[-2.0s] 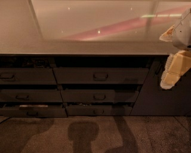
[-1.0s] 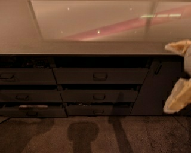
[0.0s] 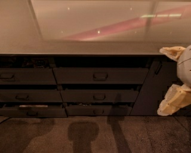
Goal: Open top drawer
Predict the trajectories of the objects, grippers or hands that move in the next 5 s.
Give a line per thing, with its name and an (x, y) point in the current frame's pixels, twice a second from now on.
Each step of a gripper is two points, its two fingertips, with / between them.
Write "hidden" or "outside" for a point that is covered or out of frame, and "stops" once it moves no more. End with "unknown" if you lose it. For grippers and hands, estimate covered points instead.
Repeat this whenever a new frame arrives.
robot gripper: (161, 51)/(162, 114) (166, 53)/(162, 104) (169, 59)/(164, 100) (165, 60)/(162, 99) (162, 61)/(163, 100) (159, 62)/(164, 101) (157, 62)/(166, 101) (158, 62)/(169, 102) (159, 62)/(172, 102) (159, 62)/(174, 102) (157, 62)/(173, 102)

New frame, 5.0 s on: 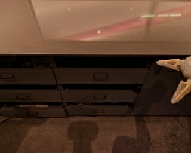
robot gripper: (157, 62)/(173, 102) (156, 66)/(169, 102) (155, 71)/(165, 102) (153, 74)/(162, 103) (150, 74)/(158, 103) (147, 73)/(155, 103) (145, 71)/(152, 101) (145, 69)/(150, 97) (145, 69)/(150, 97) (133, 67)/(138, 93) (129, 66)/(134, 92)

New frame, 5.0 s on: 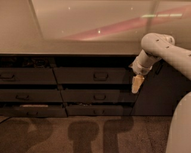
robot gripper: (129, 66)/(134, 92) (129, 66)/(135, 92) (129, 65)/(136, 91) (126, 67)/(134, 94) (126, 68)/(134, 95) (128, 68)/(135, 95) (129, 66)/(135, 94) (129, 65)/(135, 93) (130, 63)/(135, 90) (131, 61)/(136, 88) (132, 62)/(136, 88)

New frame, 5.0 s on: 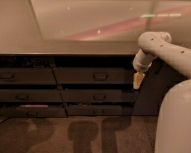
robot gripper: (132, 62)/(136, 88) (131, 64)/(135, 90) (131, 66)/(135, 93) (132, 67)/(135, 96) (133, 67)/(136, 95) (135, 67)/(137, 94) (136, 66)/(138, 92) (136, 66)/(138, 92) (135, 66)/(138, 92) (133, 65)/(138, 91) (132, 66)/(136, 89)

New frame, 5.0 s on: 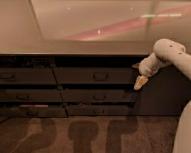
dark grey drawer: (101, 75) (101, 75) (101, 75) (101, 75) (101, 76) (101, 76) (101, 76) (101, 78) (101, 80) stops
robot gripper: (132, 66)/(136, 89) (132, 66)/(134, 82) (132, 66)/(133, 77) (132, 67)/(133, 77) (132, 67)/(133, 77) (132, 68)/(133, 77) (132, 68)/(133, 77) (132, 71)/(133, 76) (133, 73)/(134, 77) (139, 73)/(140, 75) (141, 72)/(142, 75)

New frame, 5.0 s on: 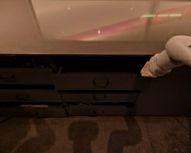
robot gripper: (141, 72)/(142, 75) (141, 73)/(142, 75) (141, 73)/(142, 75) (141, 66)/(143, 84) (143, 59)/(146, 91) (142, 65)/(145, 93) (140, 69)/(144, 96) (138, 69)/(142, 96) (131, 69)/(137, 96) (130, 70)/(135, 95) (128, 71)/(133, 95)

